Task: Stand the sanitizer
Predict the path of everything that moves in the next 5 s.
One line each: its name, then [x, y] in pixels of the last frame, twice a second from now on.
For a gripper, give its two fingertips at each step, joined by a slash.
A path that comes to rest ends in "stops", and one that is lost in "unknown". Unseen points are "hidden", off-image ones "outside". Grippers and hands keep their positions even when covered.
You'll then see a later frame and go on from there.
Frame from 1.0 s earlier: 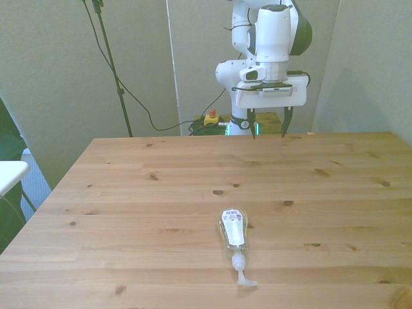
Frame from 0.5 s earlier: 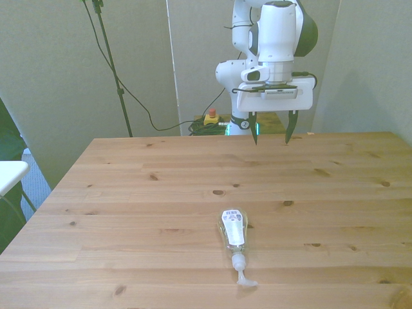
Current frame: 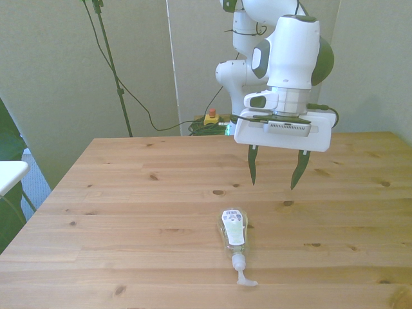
clear sanitizer pump bottle: [236, 241] [236, 241] [236, 241] [236, 241] [234, 242] [236, 243] [243, 246] [255, 242] [269, 230] [276, 229] [278, 231]
robot gripper: [254, 185]/[292, 190] [237, 227]/[278, 233] [220, 268]/[265, 277] [216, 276]/[259, 286] [219, 277]/[250, 283] [225, 277]/[245, 281] [231, 276]/[247, 279] [240, 258]/[258, 260] [259, 222]/[276, 225] [268, 211]/[284, 215] [266, 212]/[287, 219]

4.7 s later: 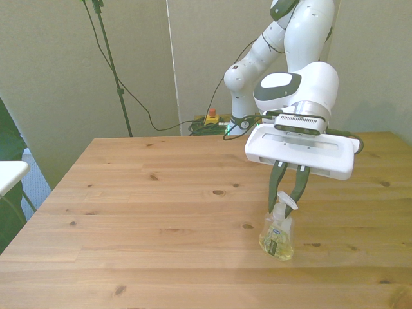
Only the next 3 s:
robot gripper: [270, 214]/[285, 218] [263, 211]/[288, 219] [257, 209]/[291, 220] [256, 205]/[298, 218] [264, 199]/[308, 209] [276, 191]/[317, 195] [287, 188]/[325, 188]

